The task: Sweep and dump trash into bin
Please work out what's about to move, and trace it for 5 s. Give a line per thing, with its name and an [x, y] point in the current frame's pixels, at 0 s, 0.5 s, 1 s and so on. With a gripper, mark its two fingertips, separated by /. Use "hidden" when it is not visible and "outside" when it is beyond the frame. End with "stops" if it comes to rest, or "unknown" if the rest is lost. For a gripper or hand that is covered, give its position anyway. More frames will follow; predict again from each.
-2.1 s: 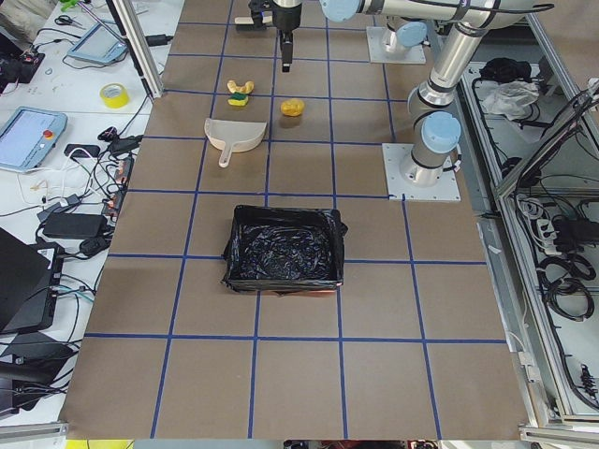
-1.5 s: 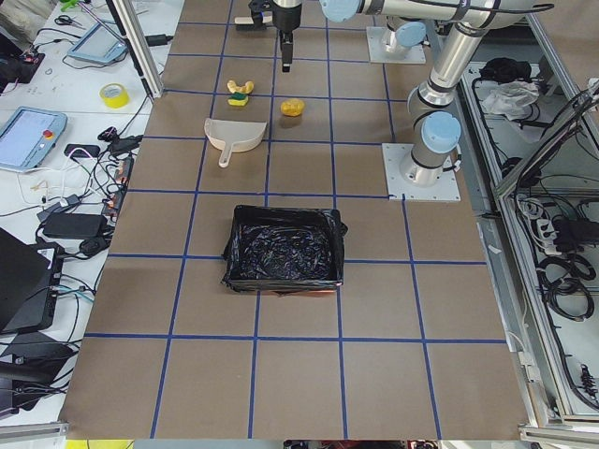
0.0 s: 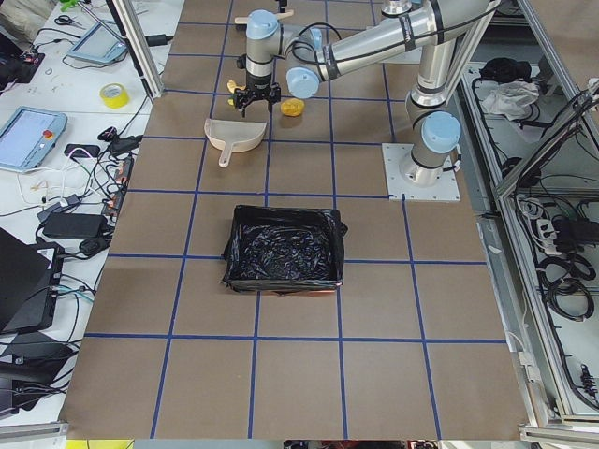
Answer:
hand brush with black bristles: [258, 22] [258, 22] [258, 22] [258, 22] [255, 22] [252, 22] [251, 31] [250, 52] [250, 68] [250, 81] [250, 95]
robot's left gripper: [243, 117]/[268, 113] [224, 133]/[249, 136] [214, 145]/[238, 149] [217, 153]/[241, 156] [223, 157]/[237, 158] stops
robot's right gripper: [281, 15]/[277, 4] [284, 20]/[280, 10] [284, 23]/[280, 15] [282, 24]/[280, 18] [280, 21]/[279, 18] [275, 15]/[275, 12] [274, 34]/[274, 31] [277, 56]/[277, 52] [274, 70]/[275, 67] [272, 80]/[273, 77] [272, 96]/[273, 94]

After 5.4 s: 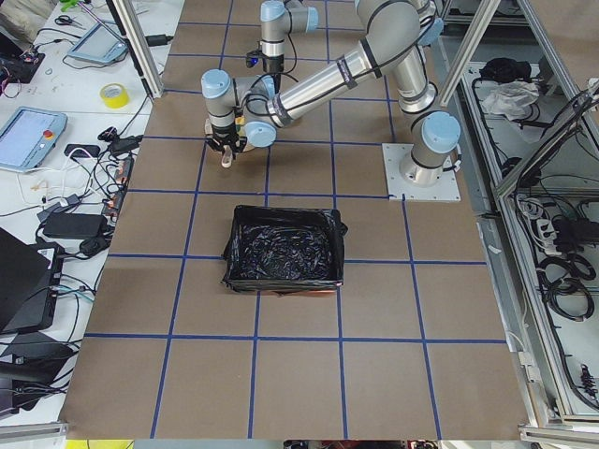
beige dustpan: [235, 137] [235, 137] [235, 134] [234, 130] [260, 133] [287, 136] stops
hand brush with black bristles: [250, 107] [251, 97] [262, 83] [281, 67] [296, 75] [310, 86] [306, 95] [302, 104] [298, 107] [294, 103] [290, 99]
robot's left gripper: [226, 157]/[234, 158] [226, 157]/[234, 158] [225, 157]/[234, 157] [225, 151]/[233, 151] [247, 152]/[256, 153] [280, 155]/[289, 156] [289, 157]/[297, 158] [287, 157]/[295, 158] [283, 156]/[291, 157] stops
robot's right gripper: [273, 107]/[275, 105] [272, 104]/[274, 101] [279, 78]/[281, 75] [306, 68]/[308, 64] [325, 78]/[326, 74] [332, 89]/[333, 85] [328, 98]/[329, 95] [327, 107]/[328, 104] [327, 114]/[328, 111] [322, 109]/[323, 105] [317, 102]/[318, 98]

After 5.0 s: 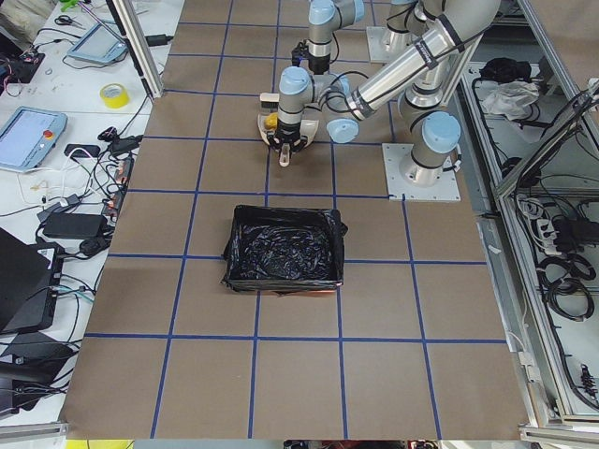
beige dustpan: [288, 134] [280, 133] [272, 133] [272, 157] [279, 204] [278, 246] [275, 228] [245, 189] [218, 153] [220, 141] [222, 130]
hand brush with black bristles: [290, 99] [273, 67] [256, 36] [248, 17] [250, 12] [255, 19] [255, 20] [258, 20] stops
toy croissant: hidden hidden hidden [275, 115] hidden hidden hidden hidden [298, 234] stops
yellow-green sponge: hidden hidden hidden [260, 160] [264, 206] [261, 244] [275, 240] [271, 242] [265, 245] stops
yellow toy potato: [275, 121] [265, 120] [255, 120] [252, 143] [255, 190] [251, 232] hidden hidden [256, 230] stops
robot's left gripper: [280, 156]/[289, 157] [271, 153]/[279, 153] [262, 156]/[272, 156] [271, 194]/[282, 195] [273, 246]/[285, 247] [270, 275]/[285, 275] [253, 233]/[267, 231] [242, 201]/[255, 200] [192, 137]/[205, 142] [190, 125]/[200, 130] [207, 144]/[216, 147]
robot's right gripper: [317, 101]/[317, 97] [298, 73]/[299, 69] [275, 35]/[275, 31] [269, 17]/[269, 13] [272, 14]/[273, 11] [277, 20]/[278, 17] [278, 21]/[278, 19] [278, 22]/[279, 18] [276, 21]/[277, 13] [276, 22]/[278, 13] [279, 25]/[281, 16]

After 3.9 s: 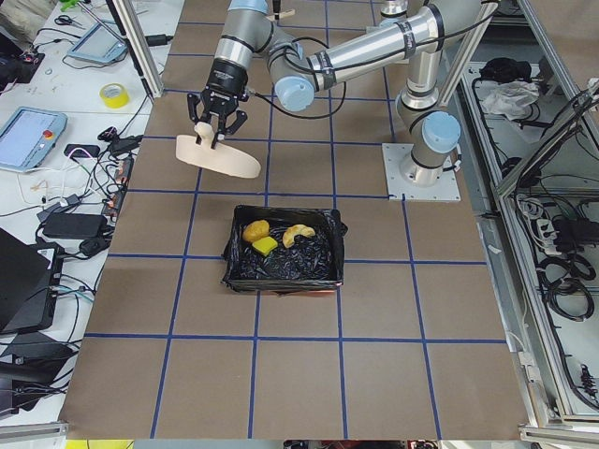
beige dustpan: [217, 155] [219, 144] [222, 132] [225, 130] [229, 137] stops
robot's left gripper: [199, 147]/[212, 151] [186, 123]/[196, 129] [205, 141]/[214, 144] [211, 153]/[220, 155] [216, 159]/[224, 161] [219, 161]/[227, 162] [214, 150]/[237, 153] [222, 109]/[249, 111] [257, 79]/[279, 69] [274, 72]/[284, 57] [286, 71]/[289, 55]
robot's right gripper: [276, 21]/[278, 14] [276, 21]/[277, 13] [279, 24]/[280, 16] [280, 25]/[282, 17] [277, 22]/[279, 13] [273, 2]/outside outside outside outside stops

